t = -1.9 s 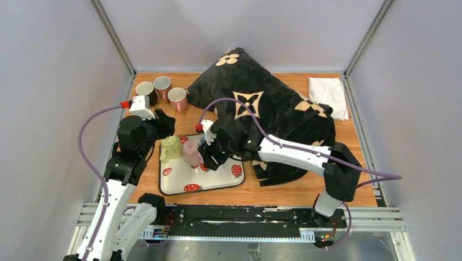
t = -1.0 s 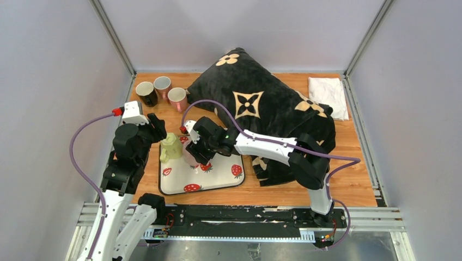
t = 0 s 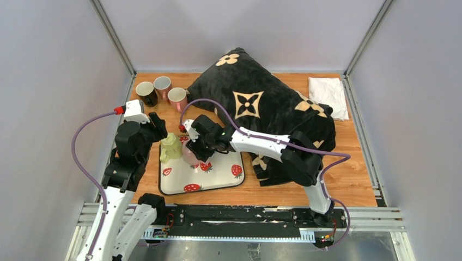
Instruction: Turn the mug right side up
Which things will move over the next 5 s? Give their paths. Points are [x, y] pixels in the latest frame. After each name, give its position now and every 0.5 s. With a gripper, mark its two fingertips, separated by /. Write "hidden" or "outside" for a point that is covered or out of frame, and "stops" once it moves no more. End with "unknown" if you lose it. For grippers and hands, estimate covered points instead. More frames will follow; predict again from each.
pink mug: [191, 153] [191, 152] [191, 151] [193, 154] [200, 159] [203, 155] [216, 139] [232, 119] [243, 102] [243, 91] [241, 83]
robot's left gripper: [150, 122]/[164, 120] [150, 123]/[164, 120] [150, 123]/[164, 120] [150, 122]/[164, 120] [150, 123]/[164, 120] [155, 122]/[168, 120] [167, 117]/[180, 117] [186, 110]/[197, 111] [205, 111]/[214, 114] [213, 108]/[219, 111] [218, 106]/[223, 109]
robot's right gripper: [198, 158]/[202, 151] [199, 158]/[202, 153] [200, 157]/[201, 154] [202, 160]/[204, 157] [208, 164]/[210, 162] [211, 160]/[213, 158] [224, 146]/[226, 144] [239, 125]/[241, 124] [246, 112]/[247, 111] [244, 103]/[245, 103] [240, 96]/[240, 95]

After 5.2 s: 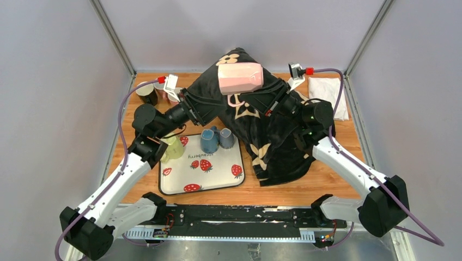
robot's left gripper: [222, 102]/[226, 106] [229, 98]/[232, 101] [234, 94]/[235, 97] [235, 92]/[236, 94] [236, 93]/[236, 94] [236, 92]/[237, 93] [237, 93]/[237, 94] [237, 94]/[238, 95] [237, 95]/[238, 96] [237, 99]/[238, 100] [227, 97]/[229, 97]
robot's right gripper: [241, 94]/[241, 92] [242, 94]/[242, 93] [242, 94]/[242, 92] [242, 92]/[242, 91] [240, 92]/[240, 91] [240, 92]/[240, 90] [241, 95]/[241, 91] [243, 100]/[243, 95] [244, 105]/[246, 100] [247, 112]/[249, 107] [252, 114]/[256, 110]

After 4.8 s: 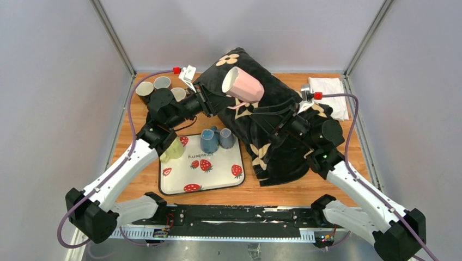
pink mug: [243, 86] [213, 84] [160, 88] [155, 97] [157, 100] [158, 103] stops
robot's left gripper: [232, 98]/[234, 99] [204, 93]/[207, 94] [156, 99]/[160, 98] [152, 110]/[156, 109] [156, 111]/[159, 110] [159, 110]/[162, 109] [158, 111]/[161, 110] [159, 112]/[162, 111] [160, 115]/[163, 113] [159, 113]/[165, 111] [156, 110]/[164, 106]
robot's right gripper: [251, 113]/[254, 108] [253, 116]/[257, 111] [254, 118]/[257, 114] [255, 120]/[259, 117] [259, 124]/[264, 120] [265, 125]/[271, 121] stops

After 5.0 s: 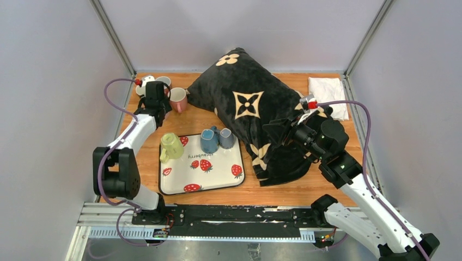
yellow-green mug: [171, 147] [171, 147] [171, 147] [171, 147] [174, 147] [177, 148] [181, 148] [182, 148] [184, 146] stops
robot's left gripper: [155, 109]/[164, 105] [152, 114]/[168, 106] [156, 127]/[175, 118] [160, 136]/[179, 127] [161, 142]/[180, 133] [166, 146]/[184, 138] [172, 150]/[191, 143] [176, 152]/[191, 147] [180, 153]/[190, 149] [184, 153]/[189, 151] [184, 152]/[188, 151]
robot's right gripper: [264, 125]/[270, 121] [261, 124]/[267, 121] [258, 125]/[263, 122] [258, 125]/[263, 122] [258, 125]/[263, 122] [257, 127]/[263, 124] [257, 126]/[262, 123] stops

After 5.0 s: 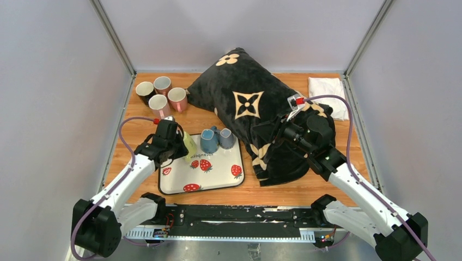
robot's left gripper: [184, 152]/[187, 151] [189, 156]/[192, 156] [190, 157]/[196, 155] [183, 146]/[193, 143] [160, 135]/[173, 131] [139, 130]/[155, 126] [137, 135]/[153, 130] stops
robot's right gripper: [253, 127]/[258, 124] [253, 127]/[258, 125] [253, 128]/[258, 126] [247, 130]/[252, 129] [214, 148]/[219, 145] [191, 158]/[200, 154] [189, 158]/[200, 154] stops

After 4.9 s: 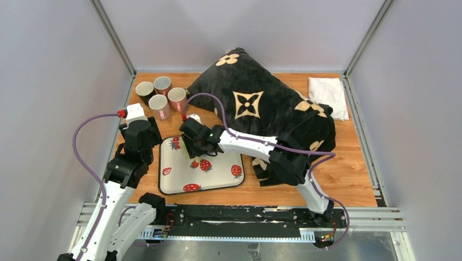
yellow-green mug: [191, 146] [191, 146] [191, 146] [191, 148] [193, 156] [194, 155] [204, 142] [226, 120] [241, 103] [242, 93] [238, 87]
robot's left gripper: [137, 134]/[153, 130] [137, 134]/[153, 130] [137, 134]/[153, 130] [137, 134]/[153, 129] [137, 134]/[154, 129] [137, 134]/[154, 129] [142, 133]/[159, 129] [172, 125]/[186, 123] [200, 118]/[210, 119] [208, 113]/[216, 115] [212, 109]/[218, 112]
robot's right gripper: [190, 155]/[198, 151] [191, 154]/[198, 151] [193, 152]/[195, 151] [194, 156]/[196, 154] [197, 162]/[199, 161] [197, 163]/[199, 161] [205, 151]/[207, 149] [231, 130]/[233, 129] [243, 111]/[245, 111] [242, 105]/[243, 104] [234, 101]/[234, 100]

